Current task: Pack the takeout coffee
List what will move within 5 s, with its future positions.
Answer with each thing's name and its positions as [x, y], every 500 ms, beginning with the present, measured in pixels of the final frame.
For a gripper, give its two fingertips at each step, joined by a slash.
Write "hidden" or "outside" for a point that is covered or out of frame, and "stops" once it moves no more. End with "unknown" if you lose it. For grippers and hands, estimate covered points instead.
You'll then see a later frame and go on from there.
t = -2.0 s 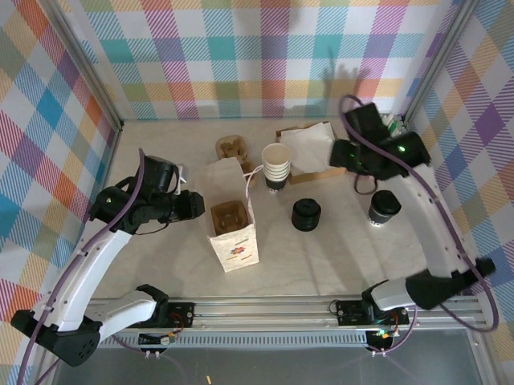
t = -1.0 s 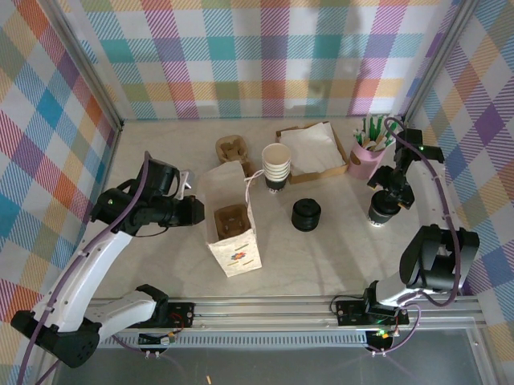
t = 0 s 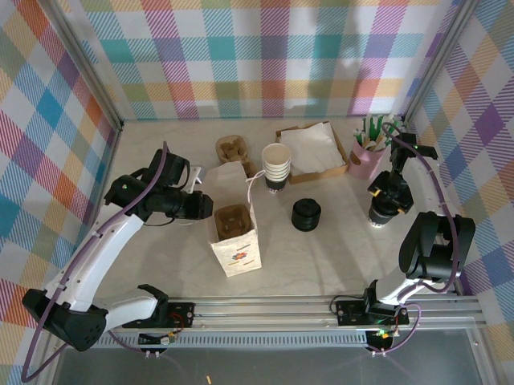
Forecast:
black lidded coffee cup: [383, 209] [383, 210] [373, 215] [353, 219] [345, 220] stops
robot's left gripper: [203, 209]/[210, 210] [204, 208]/[211, 209] [203, 208]/[209, 209] [201, 206]/[208, 206] [198, 205]/[209, 205] [193, 204]/[203, 202] [191, 200]/[196, 198] [190, 202]/[197, 199] [195, 205]/[198, 204] stops
robot's right gripper: [378, 196]/[399, 208] [377, 200]/[398, 213] [373, 204]/[391, 214] [340, 214]/[359, 217] [335, 211]/[362, 213] [335, 201]/[363, 204] [336, 214]/[363, 214] [331, 211]/[358, 213] stops

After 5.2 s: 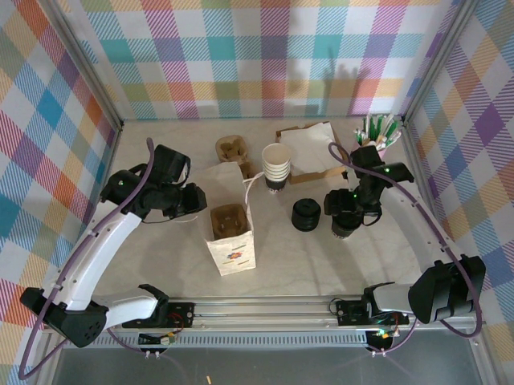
robot's left gripper: [195, 206]/[203, 204] [193, 209]/[200, 207] [192, 209]/[199, 208] [191, 210]/[198, 209] [188, 212]/[195, 211] [187, 212]/[195, 210] [189, 207]/[197, 205] [192, 206]/[200, 204] [194, 205]/[201, 204] [189, 204]/[198, 203] [184, 210]/[192, 208]
robot's right gripper: [330, 211]/[359, 212] [332, 213]/[361, 212] [333, 216]/[359, 217] [332, 220]/[359, 223] [335, 219]/[363, 221] [333, 217]/[359, 218] [332, 215]/[357, 216] [335, 219]/[360, 221] [336, 219]/[357, 221] [336, 204]/[357, 207] [344, 205]/[364, 213]

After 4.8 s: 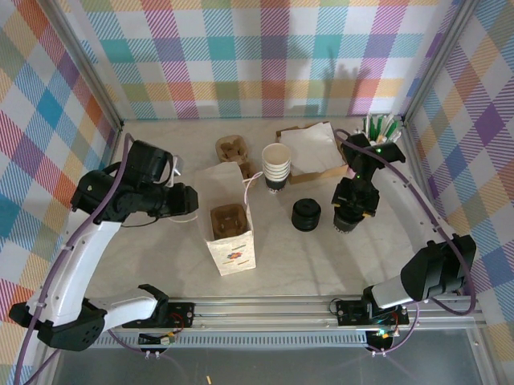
white paper bag: [226, 218] [226, 218] [226, 218] [230, 210] [230, 209] [229, 209] [228, 205] [225, 203] [227, 202] [232, 200] [237, 198]
brown pulp cup carrier: [229, 221] [229, 221] [229, 221] [235, 215] [235, 213] [235, 213] [232, 210] [230, 209] [230, 208] stops
black lidded coffee cup: [349, 216] [354, 213] [354, 209] [347, 197] [336, 184] [323, 181] [314, 178] [310, 177] [305, 176] [296, 175] [287, 174]
robot's left gripper: [186, 205]/[195, 203] [183, 220]/[192, 217] [194, 222]/[202, 218] [197, 200]/[206, 196] [190, 192]/[202, 186] [195, 184]/[206, 182] [201, 182]/[201, 182] [197, 186]/[203, 185] [199, 175]/[199, 175] [207, 168]/[207, 168] [213, 177]/[213, 177]
robot's right gripper: [341, 205]/[361, 212] [349, 201]/[370, 211] [350, 198]/[373, 207] [343, 185]/[366, 193] [331, 173]/[353, 181] [320, 170]/[341, 178] [313, 166]/[334, 177] [311, 165]/[332, 177] [310, 161]/[330, 174] [304, 156]/[323, 170] [295, 160]/[313, 176]

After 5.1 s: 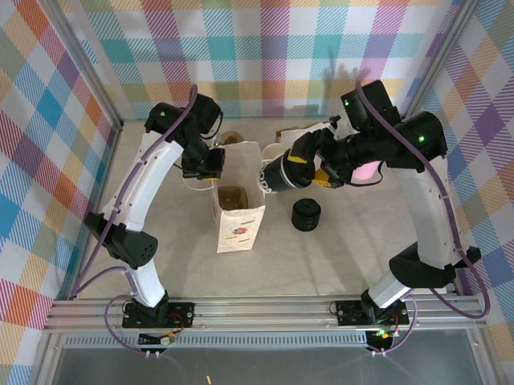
white paper bag: [238, 198] [241, 207] [244, 217] [246, 221] [248, 222] [249, 223] [252, 225] [256, 226] [257, 228] [259, 235] [259, 237]
brown pulp cup carrier: [233, 205] [239, 213] [245, 221] [248, 225] [249, 225] [250, 225] [252, 226] [254, 226] [254, 228] [256, 233] [256, 235]
black lidded coffee cup: [285, 173] [271, 178] [257, 183] [250, 188] [247, 192] [246, 196] [249, 204] [252, 211] [256, 218] [257, 226] [255, 227]
robot's left gripper: [215, 178]/[215, 178] [221, 184]/[221, 184] [220, 200]/[220, 200] [219, 199]/[225, 197] [221, 201]/[221, 201] [218, 205]/[222, 203] [223, 206]/[224, 206] [224, 210]/[224, 210] [225, 211]/[225, 211] [224, 224]/[224, 224] [228, 225]/[229, 225]
robot's right gripper: [292, 160]/[310, 175] [274, 159]/[292, 175] [256, 163]/[276, 175] [244, 177]/[267, 185] [238, 183]/[261, 189] [239, 185]/[262, 188] [239, 197]/[262, 198] [244, 202]/[266, 201] [246, 211]/[267, 207] [247, 223]/[268, 217] [246, 221]/[267, 214]

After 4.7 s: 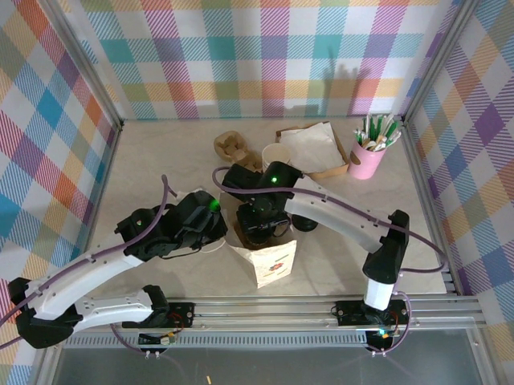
robot's left gripper: [222, 226]/[223, 226] [213, 224]/[231, 217] [206, 211]/[214, 205] [212, 199]/[221, 191] [212, 203]/[221, 195] [221, 203]/[229, 197] [221, 204]/[235, 195] [222, 209]/[230, 205] [217, 208]/[230, 202] [222, 208]/[229, 205] [225, 207]/[227, 207]
robot's right gripper: [250, 225]/[271, 219] [243, 219]/[264, 212] [242, 217]/[263, 210] [242, 219]/[263, 212] [244, 220]/[265, 213] [245, 220]/[266, 214] [248, 220]/[269, 214] [250, 217]/[271, 210] [247, 217]/[268, 209] [248, 223]/[268, 216] [251, 224]/[270, 216]

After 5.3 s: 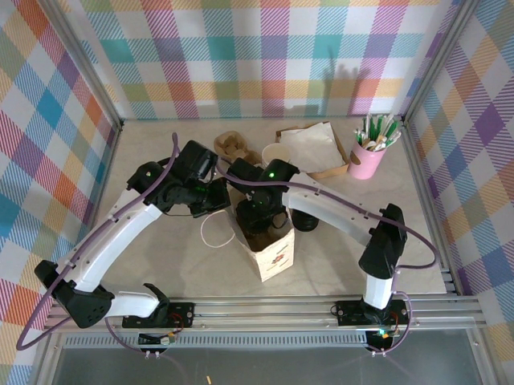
black lidded coffee cup: [255, 223] [252, 220] [251, 221] [250, 219] stops
robot's left gripper: [227, 204]/[227, 204] [226, 206]/[226, 206] [220, 208]/[223, 207] [220, 207]/[221, 207] stops
robot's right gripper: [249, 220]/[267, 211] [245, 216]/[264, 206] [245, 217]/[263, 207] [245, 216]/[262, 205] [244, 215]/[261, 204] [242, 218]/[258, 207] stops

